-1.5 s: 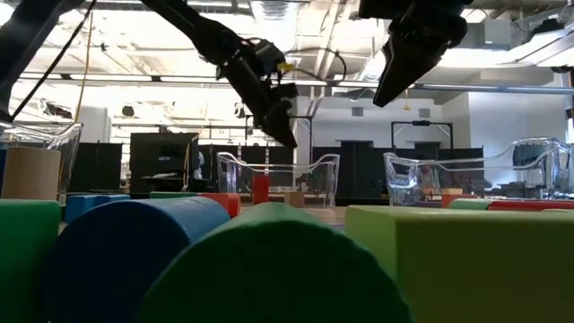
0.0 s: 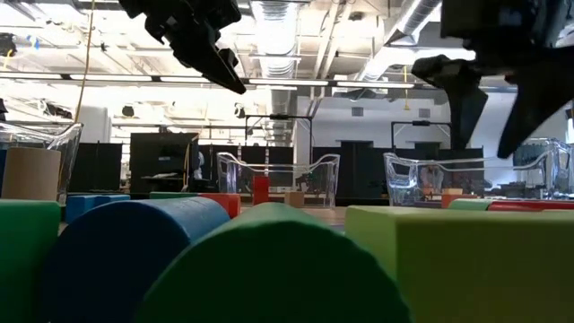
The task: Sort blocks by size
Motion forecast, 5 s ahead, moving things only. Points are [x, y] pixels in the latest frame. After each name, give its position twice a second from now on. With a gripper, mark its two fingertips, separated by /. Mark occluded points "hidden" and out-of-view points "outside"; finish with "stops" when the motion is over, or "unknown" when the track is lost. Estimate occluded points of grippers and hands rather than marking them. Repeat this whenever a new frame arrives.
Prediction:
green cylinder block: [474, 214] [478, 214] [483, 214] [482, 214] [447, 195] [383, 134] [320, 49] hidden hidden hidden hidden
robot's left gripper: [242, 90]/[233, 83] [245, 88]/[236, 81] [246, 86]/[237, 78] [247, 84]/[237, 76] [247, 84]/[236, 76] [246, 84]/[235, 77] [257, 43]/[239, 32] outside outside outside outside
robot's right gripper: [504, 158]/[456, 151] [508, 189]/[454, 178] [508, 206]/[452, 191] [517, 247]/[462, 234] [466, 223]/[431, 214] [381, 150]/[355, 143] [314, 56]/[292, 50] outside outside outside outside

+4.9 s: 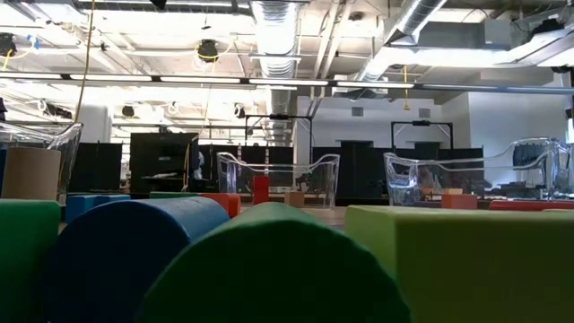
green cylinder block: hidden hidden hidden hidden hidden [119, 47] [75, 67] [24, 101] [4, 122] hidden hidden
robot's left gripper: outside outside outside outside outside [180, 60]/[167, 53] [48, 113]/[27, 101] outside outside outside [35, 109]/[0, 89]
robot's right gripper: outside outside outside outside outside [317, 42]/[309, 44] [347, 86]/[335, 85] [348, 87]/[336, 86] [346, 88]/[334, 87] [347, 87]/[335, 87] [350, 84]/[335, 87]

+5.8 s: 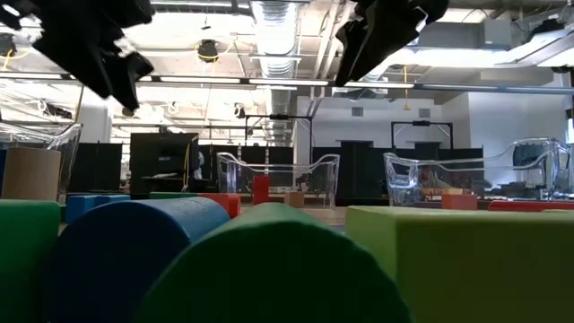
long blue rectangular block: [109, 203] [109, 203] [109, 203] [109, 203] hidden hidden hidden hidden [107, 190] [136, 202] hidden
robot's left gripper: [135, 109]/[112, 99] [137, 158]/[112, 155] [129, 178]/[103, 174] [134, 193]/[108, 189] [164, 196]/[140, 196] [158, 194]/[134, 194] [168, 197]/[144, 197] [151, 205]/[128, 203] [159, 214]/[137, 213] [201, 194]/[183, 196] [157, 193]/[135, 189]
robot's right gripper: [353, 80]/[336, 86] [357, 80]/[338, 87] [373, 112]/[351, 116] [372, 109]/[348, 112] [370, 108]/[347, 111] [369, 105]/[346, 110] [368, 105]/[345, 109] [369, 102]/[345, 107] stops

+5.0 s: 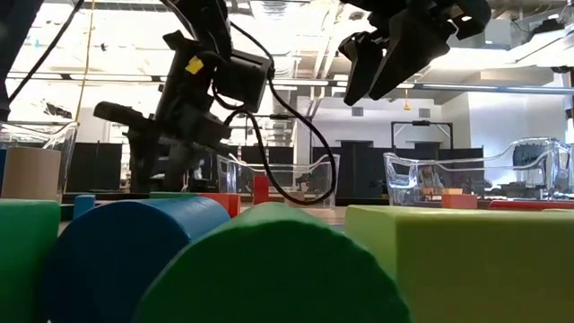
robot's left gripper: [157, 193]/[135, 189] [157, 205]/[131, 202] [183, 205]/[159, 206] [202, 190]/[180, 192] [184, 191]/[169, 191] [187, 191]/[164, 191] [183, 201]/[157, 199] [185, 214]/[161, 214] [181, 211]/[166, 211] [208, 159]/[196, 160] [252, 46]/[240, 40]
robot's right gripper: [372, 99]/[345, 104] [375, 98]/[348, 104] [375, 98]/[348, 105] [375, 98]/[347, 104] [375, 99]/[347, 104] [380, 97]/[351, 104] [390, 94]/[356, 102] [388, 96]/[356, 103] [387, 98]/[355, 104] [391, 92]/[366, 96] [360, 24]/[337, 33]

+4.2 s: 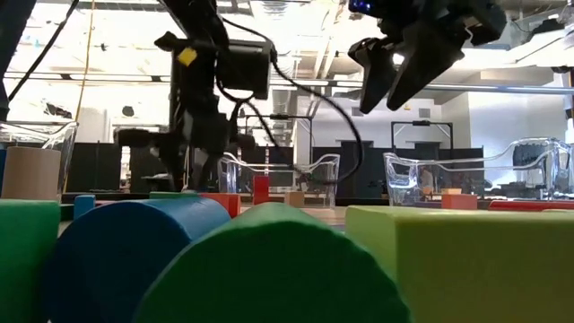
long blue rectangular block: hidden hidden hidden [258, 45] [263, 37] [261, 38] [273, 47] [317, 70] [385, 93] [408, 102] [419, 125]
robot's left gripper: [190, 197]/[176, 198] [228, 121]/[218, 122] [252, 46]/[239, 40] [270, 50]/[256, 44] [271, 47]/[258, 41] [266, 49]/[252, 42] [266, 52]/[247, 43] [243, 81]/[225, 71] [223, 110]/[206, 102] [226, 98]/[213, 93] [211, 70]/[201, 65]
robot's right gripper: [390, 109]/[362, 113] [382, 62]/[361, 68] outside/[310, 5] [288, 4]/[275, 5] [264, 22]/[254, 19] [257, 30]/[252, 28] [260, 33]/[256, 31] [318, 65]/[313, 64] [383, 89]/[379, 87] [403, 101]/[402, 99] [413, 122]/[413, 122]

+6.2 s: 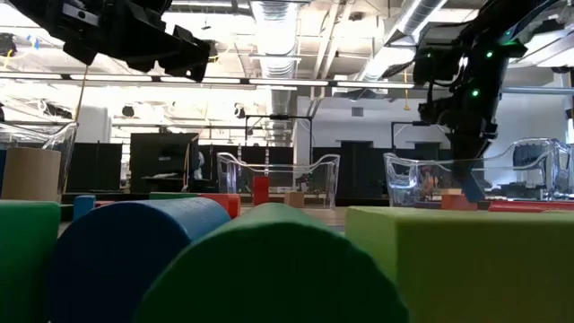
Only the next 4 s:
long blue rectangular block: [468, 183] [474, 205] [476, 209] stops
robot's left gripper: [204, 56]/[183, 48] [203, 71]/[180, 63] [205, 63]/[182, 53] [206, 24]/[182, 13] outside outside [227, 15]/outside [254, 91]/[217, 69] [286, 100]/[255, 78]
robot's right gripper: [458, 180]/[461, 180] [453, 182]/[459, 182] [441, 167]/[449, 170] [418, 135]/[423, 142] [423, 100]/[416, 112] [427, 83]/[410, 100] [429, 112]/[407, 125] [449, 85]/[418, 104] [483, 39]/[440, 74]

